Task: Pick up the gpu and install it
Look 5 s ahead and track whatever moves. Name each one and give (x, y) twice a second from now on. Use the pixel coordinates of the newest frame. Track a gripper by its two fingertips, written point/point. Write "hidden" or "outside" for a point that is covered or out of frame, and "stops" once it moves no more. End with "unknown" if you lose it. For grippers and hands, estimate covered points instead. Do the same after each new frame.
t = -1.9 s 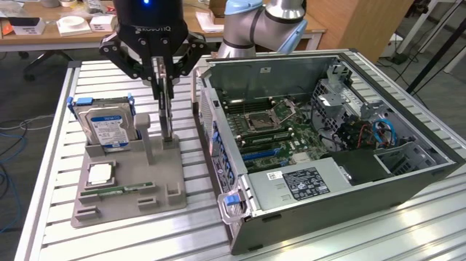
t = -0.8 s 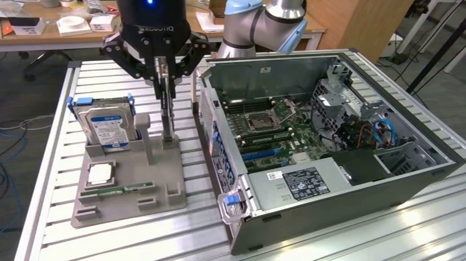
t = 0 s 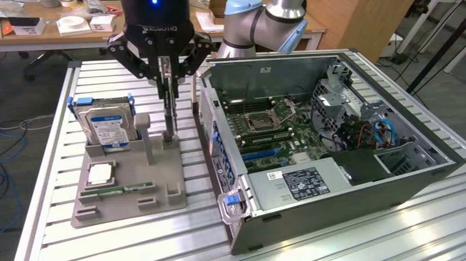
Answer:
graphics card: (169, 99) (170, 99) (173, 98) (175, 98) (175, 98) (177, 98) (178, 98) (181, 97) (182, 97) stops
gripper: (174, 97)/(163, 98) (176, 97)/(165, 97) (178, 97)/(168, 97) (181, 96)/(170, 97) (181, 96)/(170, 97) (182, 96)/(171, 97) (184, 96)/(174, 97) (186, 96)/(176, 96) stops

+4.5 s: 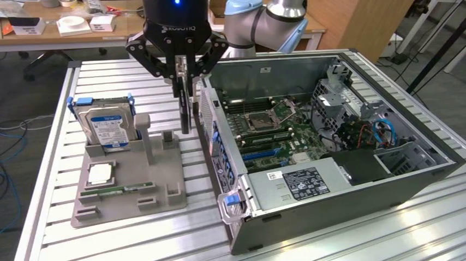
graphics card: (183, 97) (185, 97) (186, 96) (188, 96) (189, 96) (191, 96) (192, 96) (194, 96) (195, 96) (197, 96) (199, 95)
gripper: (188, 95)/(178, 96) (190, 95)/(179, 96) (191, 95)/(181, 96) (192, 95)/(182, 96) (193, 95)/(183, 96) (195, 95)/(184, 96) (196, 95)/(186, 95) (197, 95)/(187, 95) (199, 94)/(189, 95) stops

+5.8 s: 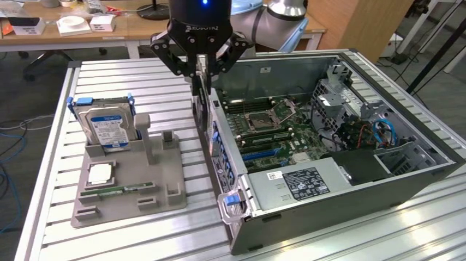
graphics card: (202, 95) (206, 95) (209, 95) (212, 94) (214, 94) (215, 94) (216, 94) (218, 93) (219, 93) stops
gripper: (206, 94)/(196, 94) (209, 93)/(199, 94) (214, 93)/(204, 94) (216, 93)/(206, 93) (217, 93)/(207, 93) (218, 92)/(208, 93) (219, 92)/(209, 93) (220, 92)/(210, 93) (222, 92)/(212, 93) stops

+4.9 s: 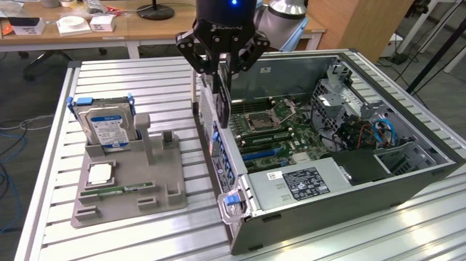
graphics card: (222, 93) (224, 93) (227, 93) (230, 92) (233, 92) (236, 92) (239, 92) (241, 91) (244, 91) (246, 91) (249, 91)
gripper: (225, 92)/(215, 92) (227, 92)/(217, 92) (229, 91)/(219, 92) (232, 91)/(222, 92) (235, 91)/(225, 91) (238, 90)/(228, 91) (240, 90)/(231, 91) (243, 90)/(234, 90) (245, 90)/(236, 90) (248, 89)/(239, 90) (251, 89)/(241, 90)

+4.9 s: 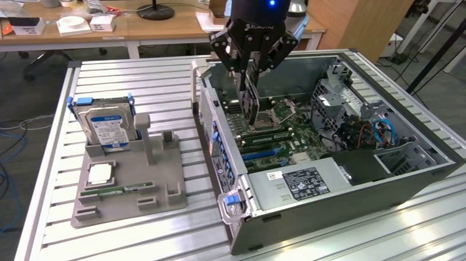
graphics card: (248, 91) (251, 90) (254, 90) (257, 89) (259, 89) (261, 89) (263, 89) (266, 89) (268, 89) (270, 88) (272, 88)
gripper: (250, 89)/(241, 90) (253, 89)/(244, 89) (256, 89)/(247, 89) (258, 88)/(249, 89) (260, 88)/(251, 89) (263, 88)/(254, 88) (265, 88)/(256, 88) (267, 87)/(258, 88) (270, 87)/(261, 88) stops

